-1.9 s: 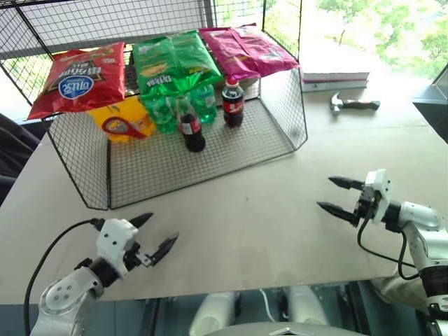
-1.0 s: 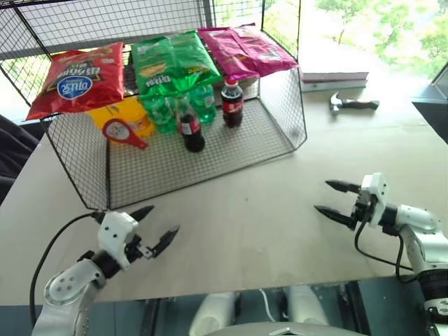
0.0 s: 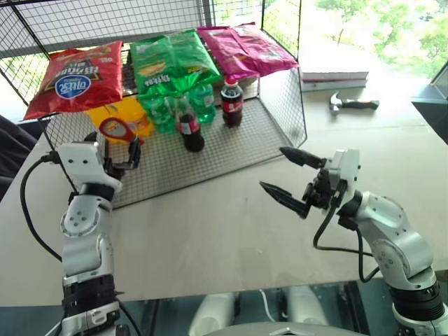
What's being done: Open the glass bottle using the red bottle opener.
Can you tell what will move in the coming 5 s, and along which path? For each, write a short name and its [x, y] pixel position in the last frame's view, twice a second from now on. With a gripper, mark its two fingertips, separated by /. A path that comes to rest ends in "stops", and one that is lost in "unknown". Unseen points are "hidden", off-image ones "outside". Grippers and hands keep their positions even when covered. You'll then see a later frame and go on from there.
red bottle opener: [120, 131] [119, 130] [130, 132] [182, 148] [228, 167] [237, 177] [239, 186] [250, 182] [261, 179] [291, 135] [280, 131]
left gripper: [96, 132]/[137, 136] [107, 129]/[133, 127] [126, 131]/[132, 126] [180, 146]/[186, 144] [229, 163]/[233, 163] [237, 172]/[242, 173] [239, 180]/[244, 182] [234, 175]/[239, 182] [228, 171]/[233, 182] [186, 137]/[215, 151] [171, 119]/[200, 126]
right gripper: [279, 148]/[260, 182] [280, 148]/[260, 181] [282, 150]/[261, 181] [267, 165]/[251, 191] [253, 186]/[243, 210] [232, 204]/[228, 227] [233, 207]/[231, 225] [244, 204]/[242, 214] [255, 200]/[253, 203] [284, 149]/[281, 152] [276, 142]/[272, 145]

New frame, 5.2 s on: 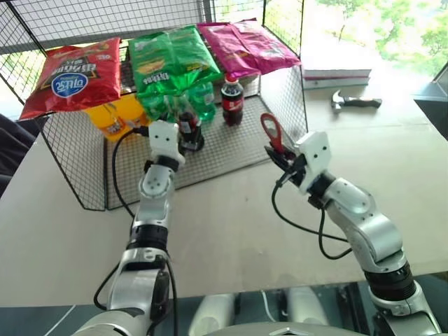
red bottle opener: [272, 133] [273, 132] [281, 129] [286, 126] [287, 126] [288, 126] [282, 125] [270, 127] [256, 137] [245, 146] [247, 145]
glass cola bottle: [190, 124] [191, 124] [206, 133] [242, 166] [243, 168] stops
red metal bottle cap: hidden hidden [195, 104] [239, 134] [241, 138] [244, 143] [243, 144] stops
left gripper: [167, 113]/[194, 117] [178, 113]/[201, 118] [199, 127]/[225, 133] [239, 150]/[264, 167] [244, 144]/[267, 165] [250, 137]/[271, 163] [249, 140]/[269, 161] [246, 145]/[266, 159] [242, 145]/[263, 158] stops
right gripper: [270, 143]/[265, 146] [270, 142]/[266, 146] [277, 138]/[273, 143] [283, 135]/[278, 139] [284, 135]/[279, 139] [285, 134]/[280, 139] [281, 132]/[276, 137] [274, 130]/[268, 134] [264, 131]/[258, 134] [256, 132]/[251, 133] [257, 129]/[253, 131]

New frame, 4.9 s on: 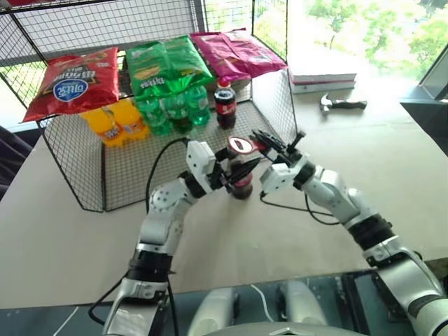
red bottle opener: [246, 146] [250, 142] [251, 139] [251, 137] [252, 132] [258, 122] [266, 118] [281, 125] [297, 177] [313, 188] [313, 195]
red metal bottle cap: [239, 144] [243, 143] [244, 142] [245, 141] [243, 164] [239, 221] hidden hidden hidden hidden hidden
left gripper: [240, 146]/[261, 158] [244, 144]/[264, 157] [244, 143]/[265, 156] [246, 142]/[267, 156] [245, 143]/[267, 159] [243, 145]/[266, 165] [239, 150]/[263, 173] [228, 168]/[248, 193] [194, 191]/[215, 215] [178, 202]/[201, 222] [171, 207]/[193, 229]
right gripper: [258, 130]/[252, 132] [256, 123]/[254, 129] [255, 119]/[254, 125] [256, 111]/[254, 117] [256, 106]/[254, 112] [264, 100]/[262, 107] [272, 102]/[269, 108] [285, 123]/[282, 129] [293, 188]/[287, 193] [310, 195]/[295, 211] [325, 184]/[311, 214]

